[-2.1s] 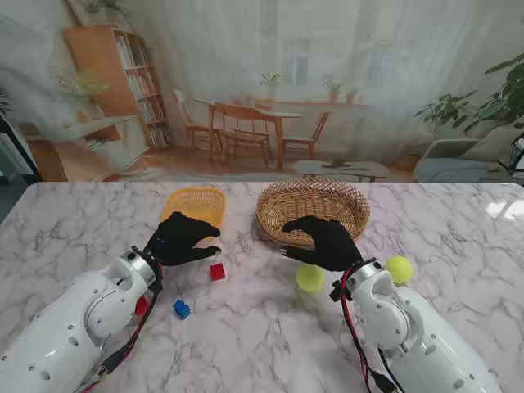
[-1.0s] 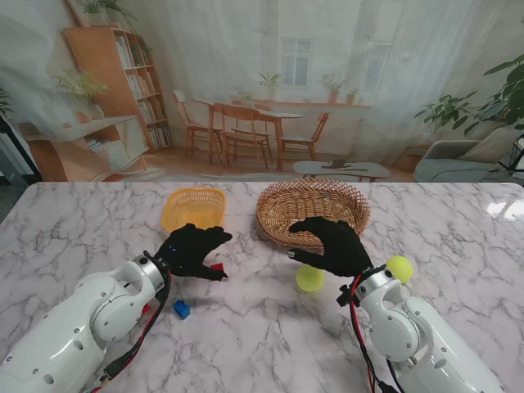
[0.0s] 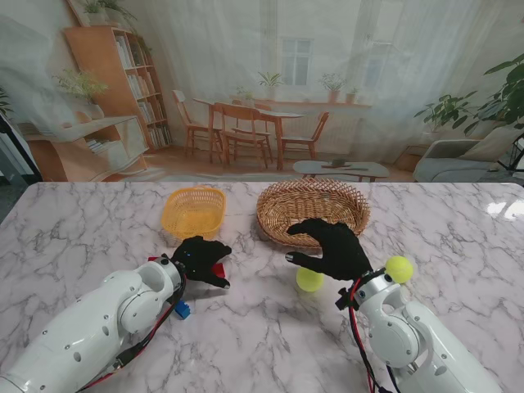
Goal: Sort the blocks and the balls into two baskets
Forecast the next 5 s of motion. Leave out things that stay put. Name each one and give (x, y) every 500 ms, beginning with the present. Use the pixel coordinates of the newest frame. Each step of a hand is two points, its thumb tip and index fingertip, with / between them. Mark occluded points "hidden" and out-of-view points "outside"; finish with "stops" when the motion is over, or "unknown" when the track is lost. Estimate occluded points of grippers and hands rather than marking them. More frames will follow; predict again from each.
red block: (217, 272) (217, 272) (217, 270) (216, 268) (215, 265) (213, 256) (216, 224) (209, 219) (199, 222) (186, 222) (186, 222)
left robot hand: (228, 286)/(230, 251) (228, 282)/(229, 252) (224, 281)/(226, 255) (220, 279)/(225, 257) (217, 274)/(224, 254) (214, 264)/(222, 245) (218, 232)/(225, 213) (214, 223)/(221, 204) (209, 219)/(213, 199) (200, 216)/(203, 192) (174, 233)/(180, 205)

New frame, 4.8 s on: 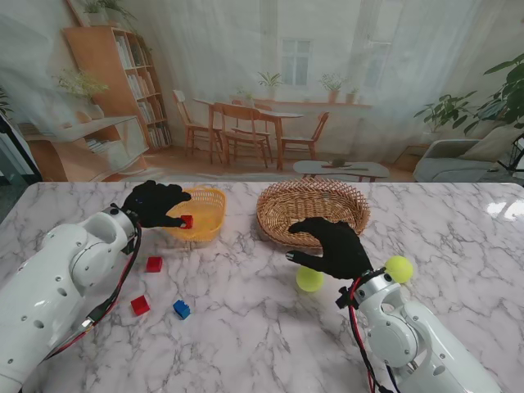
red block: (154, 264) (154, 264) (154, 264) (154, 264) (154, 264) (153, 262) (152, 261) (151, 260) (143, 255) (135, 232) (159, 207)
left robot hand: (185, 223)/(190, 197) (155, 249)/(163, 219) (138, 268)/(144, 236) (145, 277)/(150, 239) (154, 277)/(159, 242) (158, 272)/(162, 246) (155, 270)/(161, 250) (153, 268)/(159, 249) (144, 264)/(151, 244) (135, 241)/(143, 221) (160, 216)/(167, 197)

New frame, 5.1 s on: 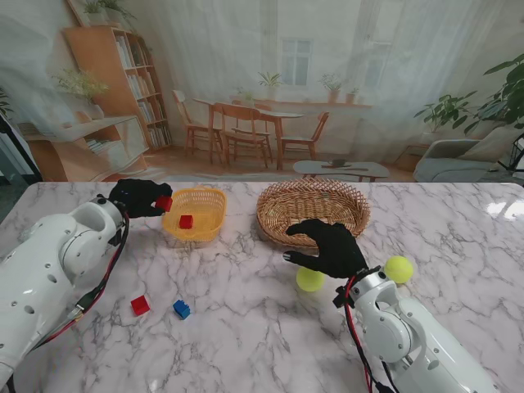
red block: (163, 204) (189, 210) (199, 227) stops
left robot hand: (164, 212)/(170, 193) (190, 215)/(195, 196) (197, 218)/(201, 198) (201, 219)/(208, 193) (201, 237)/(212, 209) (189, 267)/(202, 236) (180, 294)/(198, 257) (173, 302)/(195, 275) (171, 312)/(193, 288) (173, 322)/(194, 298) (177, 319)/(192, 302)

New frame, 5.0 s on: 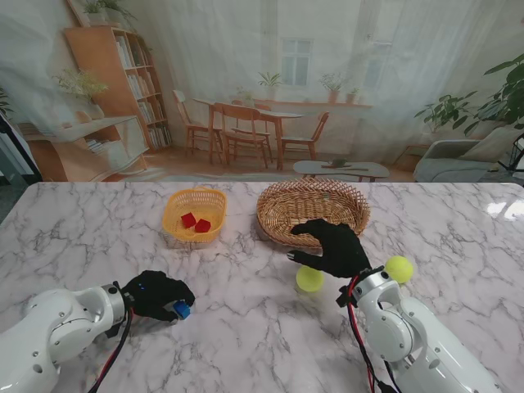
blue block: (182, 309) (181, 310) (178, 297) (177, 262) (181, 231) (189, 210) (189, 218) (187, 228) stops
left robot hand: (177, 318)/(192, 302) (177, 315)/(191, 303) (174, 301)/(188, 289) (173, 267)/(187, 254) (178, 236)/(190, 222) (187, 215)/(196, 202) (192, 215)/(198, 196) (188, 215)/(195, 192) (171, 224)/(178, 200) (162, 248)/(171, 214) (154, 272)/(161, 240)

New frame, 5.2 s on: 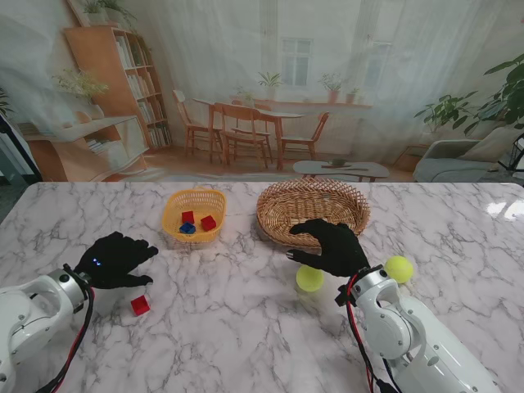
red block: (140, 305) (140, 305) (140, 305) (140, 305) (139, 301) (137, 298) (136, 287) (139, 254) (151, 223) (172, 209) (195, 213)
left robot hand: (151, 282)/(157, 251) (150, 300)/(156, 267) (149, 314)/(152, 277) (148, 319)/(149, 283) (144, 312)/(149, 284) (140, 307)/(148, 285) (138, 296)/(147, 274) (141, 263)/(150, 243) (155, 231)/(161, 212) (176, 218)/(181, 199) (195, 215)/(199, 196)

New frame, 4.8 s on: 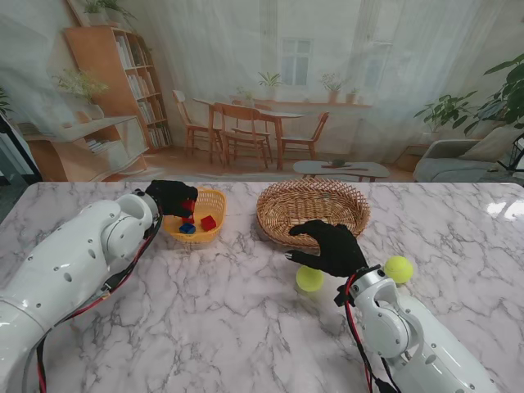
red block: (187, 206) (206, 225) (200, 226) (200, 226) (200, 226) hidden hidden hidden hidden hidden hidden
left robot hand: (191, 214)/(196, 196) (202, 216)/(203, 196) (196, 210)/(196, 185) (214, 216)/(216, 188) (231, 235)/(231, 209) (228, 250)/(229, 227) (228, 253)/(229, 228) (224, 252)/(226, 227) stops
right robot hand: (286, 255)/(289, 232) (287, 255)/(290, 232) (289, 253)/(293, 231) (292, 253)/(296, 231) (295, 252)/(299, 229) (298, 252)/(303, 229) (327, 249)/(333, 226) (357, 261)/(366, 235) (368, 270)/(379, 242) (378, 278)/(392, 248) (384, 280)/(393, 254)

